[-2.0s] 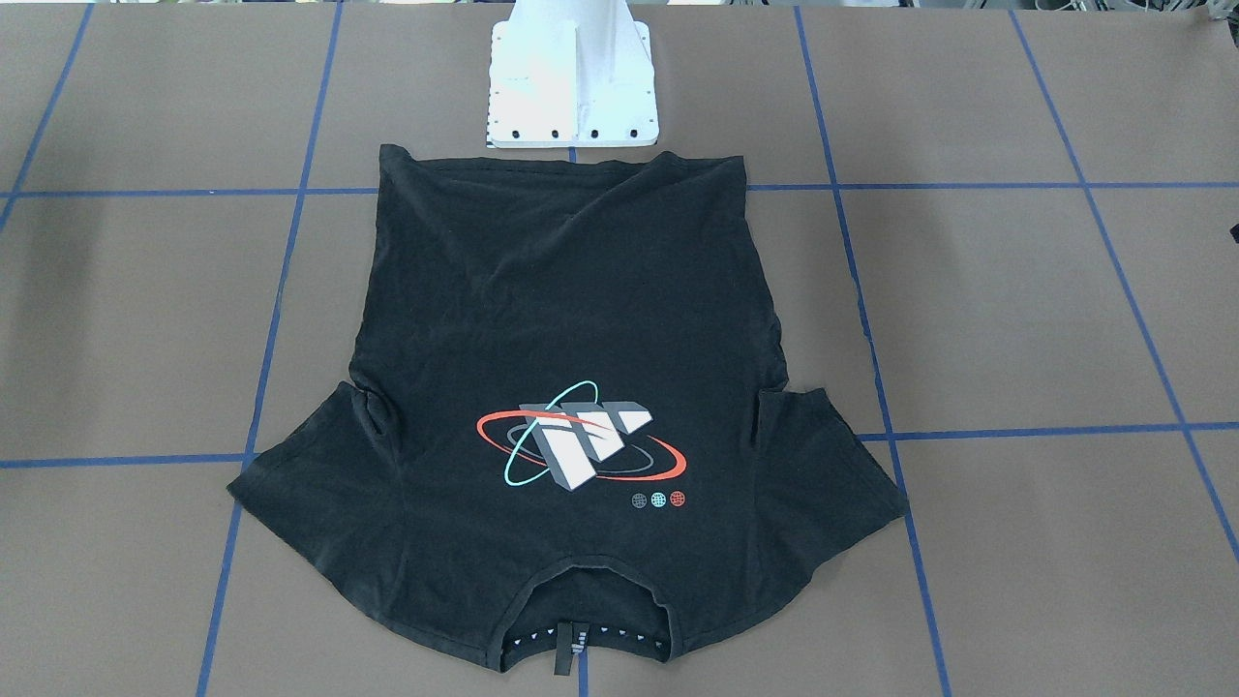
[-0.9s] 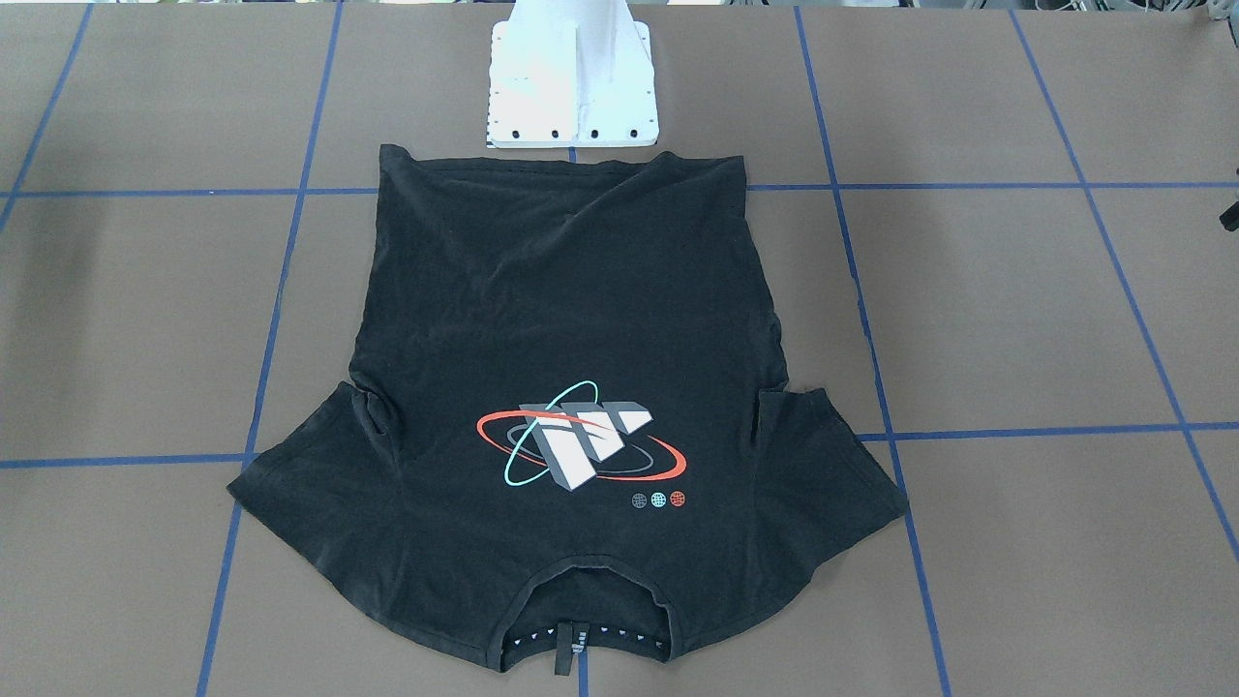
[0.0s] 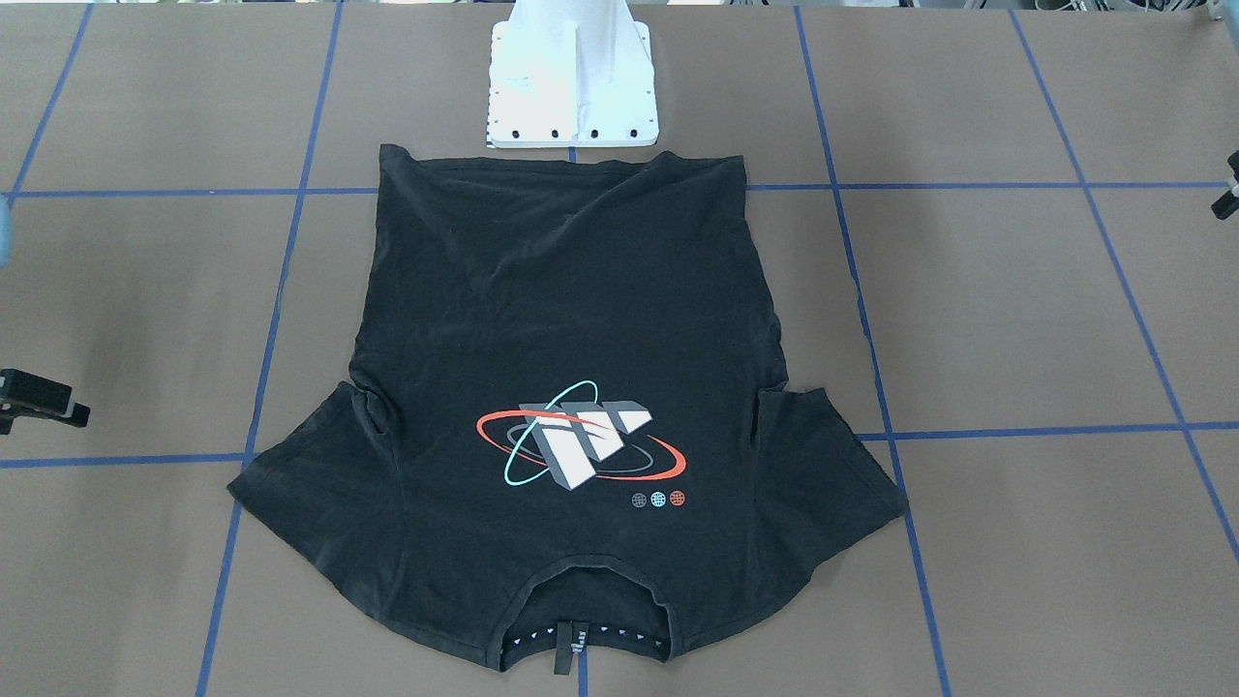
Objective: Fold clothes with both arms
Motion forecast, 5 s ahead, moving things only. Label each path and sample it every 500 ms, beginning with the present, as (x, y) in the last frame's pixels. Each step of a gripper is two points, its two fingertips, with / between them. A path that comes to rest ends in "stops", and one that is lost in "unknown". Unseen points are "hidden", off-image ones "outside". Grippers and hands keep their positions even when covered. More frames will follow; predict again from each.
robot's left gripper: outside/(1218, 219) outside/(1218, 217) outside/(1218, 217) outside/(1218, 216) outside/(1218, 216) outside/(1218, 216) outside/(1218, 216) outside/(1218, 216) outside/(1218, 217) outside/(1215, 247) (1078, 378)/(1007, 355)
robot's right gripper: (77, 412)/(7, 421) (169, 476)/(105, 475) (242, 482)/(180, 483) (264, 490)/(204, 490) (259, 488)/(211, 488) (245, 491)/(241, 491) (294, 466)/(294, 466) (445, 498)/(445, 498) (500, 504)/(493, 502) (542, 481)/(483, 472) (479, 407)/(416, 405)

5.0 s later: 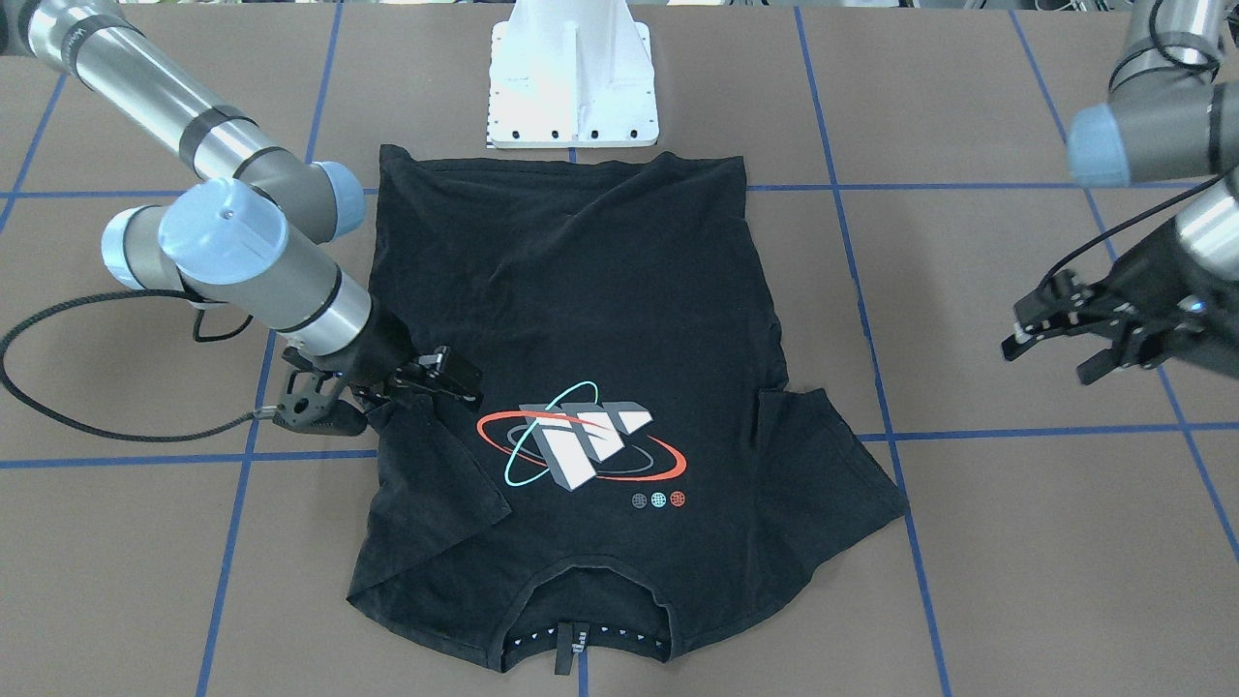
robot's left gripper: (1078, 378)/(1007, 355) (968, 493)/(909, 473) (937, 515)/(889, 502) (921, 516)/(883, 506) (905, 512)/(887, 507) (888, 482)/(888, 482) (775, 472)/(774, 472) (702, 500)/(694, 500) (696, 471)/(647, 467) (733, 374)/(672, 359) (737, 342)/(678, 325)
robot's right gripper: (479, 407)/(416, 405) (398, 362)/(339, 362) (380, 357)/(322, 356) (379, 357)/(321, 356) (380, 358)/(322, 357) (382, 355)/(323, 354) (382, 357)/(324, 356) (384, 360)/(326, 359) (404, 349)/(350, 340) (412, 238)/(362, 221) (421, 185)/(376, 170)

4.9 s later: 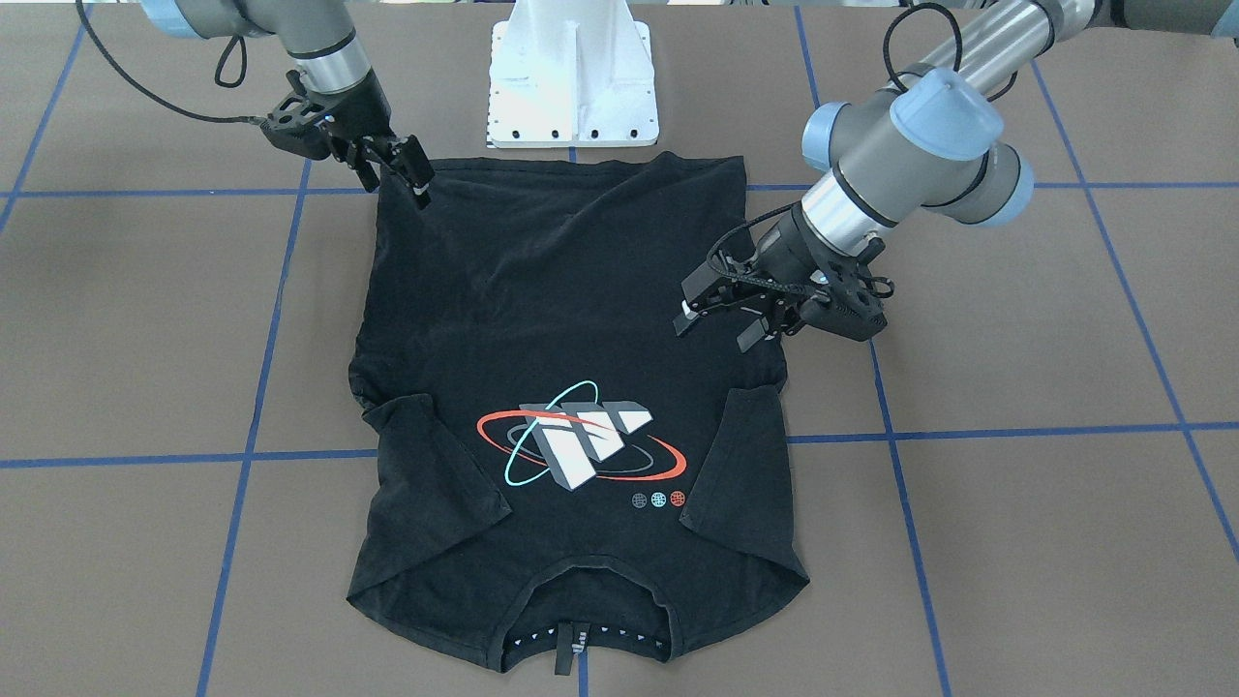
robot's left gripper: (736, 344)/(677, 327) (737, 341)/(678, 324) (736, 340)/(677, 324) (736, 341)/(678, 324) (739, 339)/(680, 322) (750, 261)/(701, 251) (730, 187)/(685, 185) (743, 171)/(699, 171) (743, 169)/(703, 170) (732, 165)/(708, 167) (713, 140)/(712, 140)
robot's right gripper: (423, 196)/(378, 180) (414, 171)/(370, 155) (413, 166)/(370, 150) (407, 169)/(376, 157) (394, 163)/(394, 163) (386, 147)/(385, 147) stops

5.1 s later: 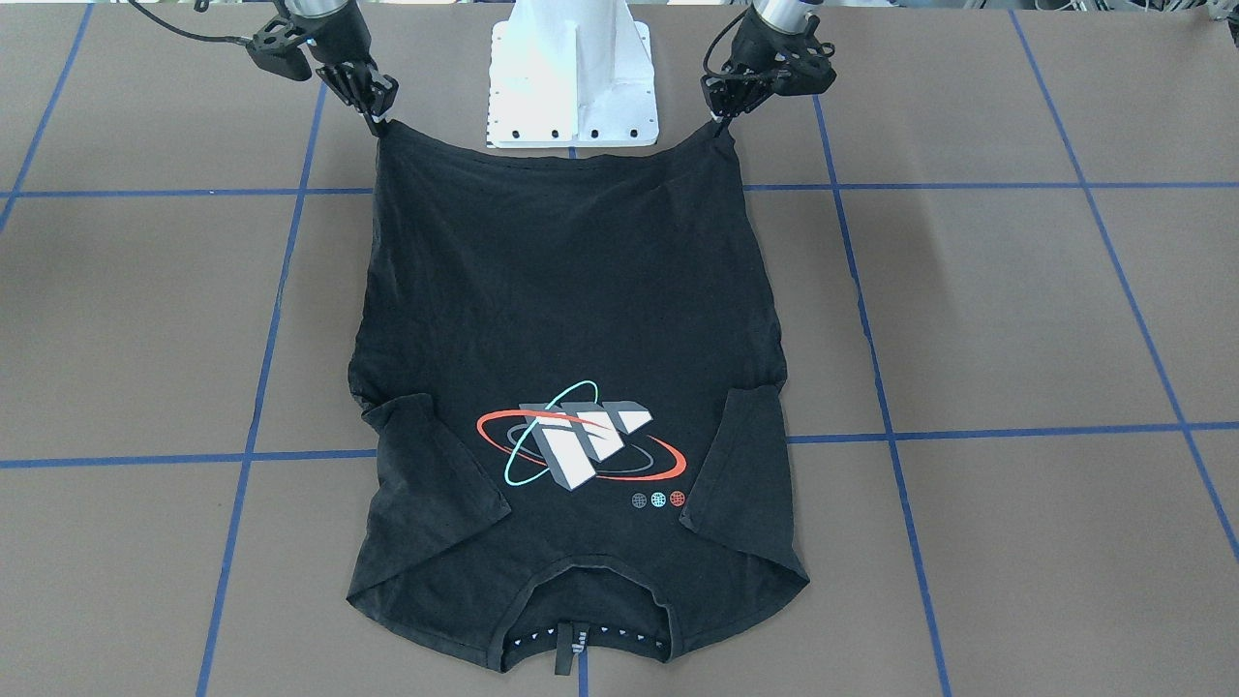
black T-shirt: (571, 401) (566, 384) (568, 417) (571, 459) (571, 474) stops
robot's left gripper: (712, 135)/(711, 135) (700, 97)/(699, 97) (702, 142)/(702, 142) (762, 294)/(761, 295) (794, 438)/(793, 438) (808, 568)/(797, 575) (876, 596)/(823, 627) (871, 578)/(818, 608) (881, 562)/(830, 590) (892, 549)/(842, 575) (895, 548)/(845, 574)
robot's right gripper: (383, 136)/(382, 136) (357, 120)/(356, 120) (322, 161)/(321, 160) (287, 294)/(286, 294) (270, 453)/(269, 452) (313, 576)/(300, 565) (338, 612)/(291, 571) (340, 471)/(295, 438) (365, 378)/(322, 350) (370, 363)/(327, 336) (390, 377)/(348, 351)

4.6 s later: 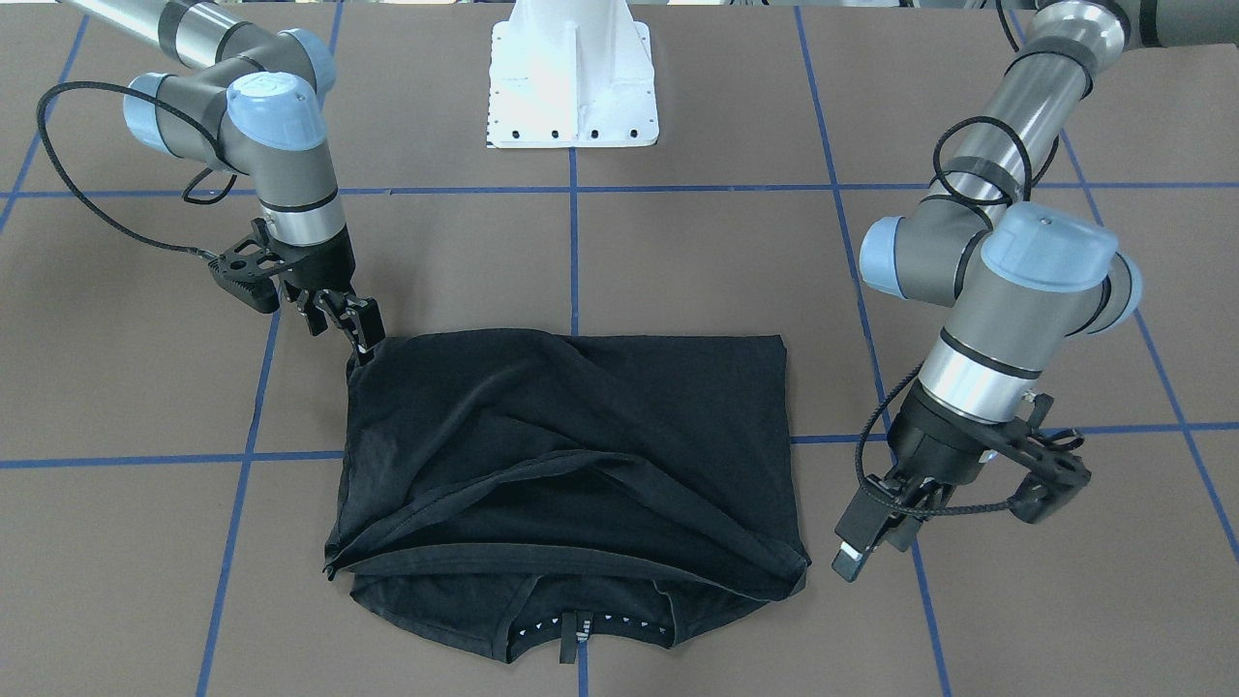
black T-shirt: (571, 484) (571, 484) (571, 484) (527, 454) (484, 346) (472, 312) (472, 312) (472, 312) (472, 312) (486, 320) (505, 338)
robot's left gripper: (893, 548)/(843, 574) (895, 548)/(846, 574) (898, 547)/(849, 573) (897, 546)/(848, 572) (886, 536)/(835, 560) (807, 447)/(751, 461) (744, 336)/(688, 347) (718, 314)/(670, 323) (705, 318)/(677, 324) (696, 326)/(695, 326) (754, 411)/(753, 411)
robot's right gripper: (374, 363)/(331, 337) (394, 379)/(352, 354) (391, 379)/(378, 371) (350, 326)/(349, 325) (368, 171)/(367, 171) (414, 79)/(399, 70) (417, 132)/(371, 101) (392, 194)/(342, 164) (384, 219)/(335, 186) (380, 228)/(332, 194) (377, 231)/(329, 196)

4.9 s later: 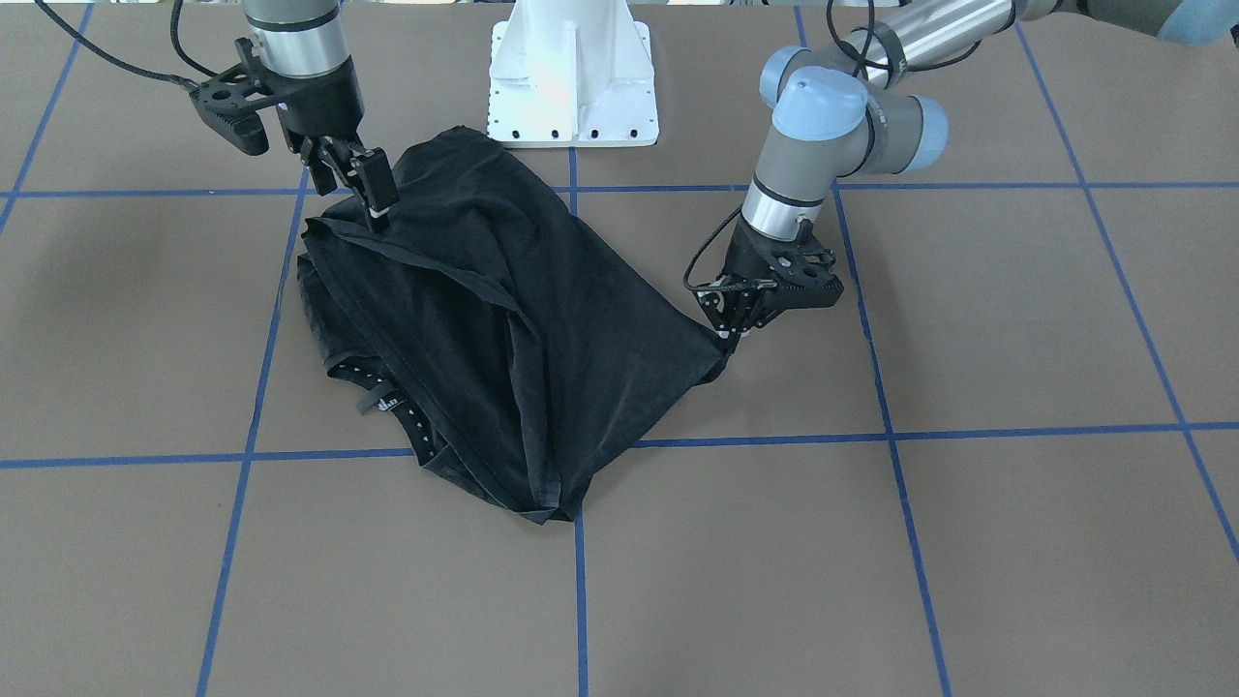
black T-shirt: (496, 325) (529, 371) (563, 417) (592, 457) stops
robot's left gripper: (739, 373)/(737, 373) (751, 551)/(749, 551) (751, 635)/(734, 637) (809, 540)/(738, 540) (829, 499)/(755, 500) (829, 495)/(756, 498) (836, 492)/(764, 495) (839, 487)/(767, 490) (840, 483)/(768, 485) (841, 482)/(770, 484) (844, 472)/(774, 476)
robot's right gripper: (378, 231)/(330, 196) (377, 231)/(329, 196) (386, 239)/(338, 204) (452, 235)/(408, 203) (489, 263)/(457, 232) (491, 284)/(458, 253) (496, 288)/(465, 260) (498, 293)/(467, 266) (498, 296)/(470, 271) (497, 291)/(484, 279) (492, 278)/(491, 277)

